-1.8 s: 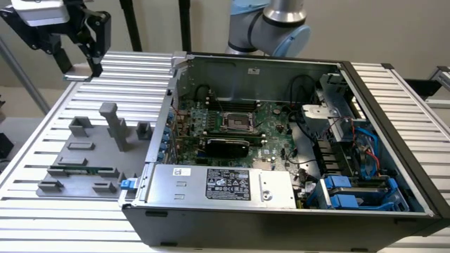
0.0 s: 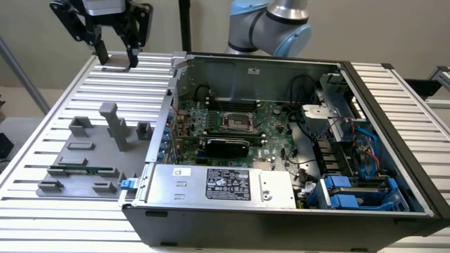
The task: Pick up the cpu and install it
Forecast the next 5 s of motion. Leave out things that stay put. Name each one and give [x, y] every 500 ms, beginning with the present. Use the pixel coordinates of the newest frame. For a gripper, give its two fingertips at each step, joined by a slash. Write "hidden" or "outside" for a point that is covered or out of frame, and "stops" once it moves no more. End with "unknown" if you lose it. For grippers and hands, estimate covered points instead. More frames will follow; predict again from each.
silver square cpu: [117, 63] [130, 62] [141, 60] [153, 59] [165, 57] [177, 56] [189, 54] [200, 54] [212, 56] [223, 58] [234, 60]
gripper: [134, 68]/[108, 66] [145, 66]/[119, 64] [156, 65]/[131, 63] [167, 63]/[143, 61] [179, 62]/[155, 60] [190, 60]/[166, 58] [200, 58]/[177, 56] [211, 58]/[189, 57] [223, 61]/[201, 59] [233, 63]/[212, 61] [243, 64]/[222, 63]

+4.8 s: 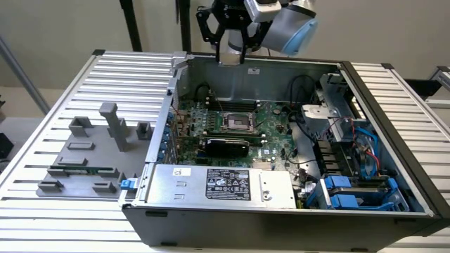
silver square cpu: [230, 59] [240, 63] [250, 66] [252, 68] [253, 71] stops
gripper: [239, 64]/[218, 62] [249, 66]/[229, 65] [258, 70]/[238, 69] [263, 74]/[243, 72] [262, 77]/[243, 75] stops

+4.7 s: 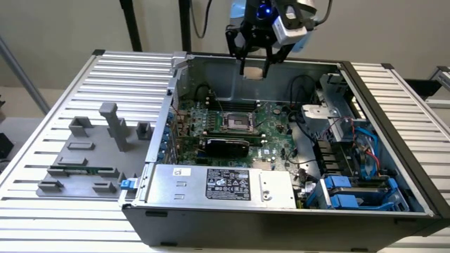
gripper: [262, 78]/[243, 75] [262, 79]/[243, 75] [262, 80]/[243, 76] [262, 81]/[244, 76] [262, 82]/[244, 76] [262, 84]/[244, 77] [261, 85]/[245, 77] [261, 86]/[246, 78] stops

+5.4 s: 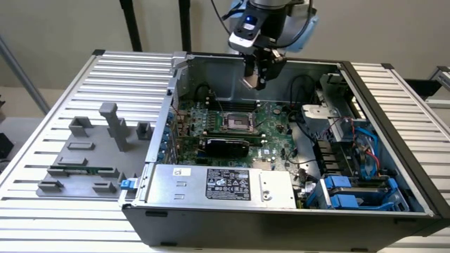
silver square cpu: [252, 82] [252, 82] [253, 83] [253, 83] [253, 83] [252, 84] [251, 85] [250, 86] [248, 88] [246, 91] [245, 94]
gripper: [259, 90]/[249, 80] [259, 91]/[249, 80] [258, 91]/[250, 80] [257, 92]/[251, 80] [257, 92]/[252, 80] [255, 93]/[250, 81] [254, 93]/[250, 81] [252, 95]/[248, 83] [248, 97]/[245, 85] [246, 100]/[244, 88] [245, 104]/[243, 91]

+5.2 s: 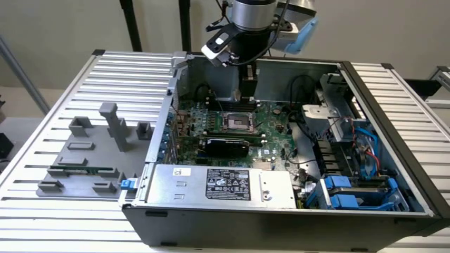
silver square cpu: [245, 96] [244, 99] [243, 102] [243, 104] [242, 106] [242, 107] [241, 109] stops
gripper: [244, 105]/[242, 93] [243, 108]/[242, 96] [243, 111]/[241, 99] [242, 113]/[241, 101] [242, 116]/[241, 103] [242, 118]/[240, 105] [241, 119]/[240, 107] stops

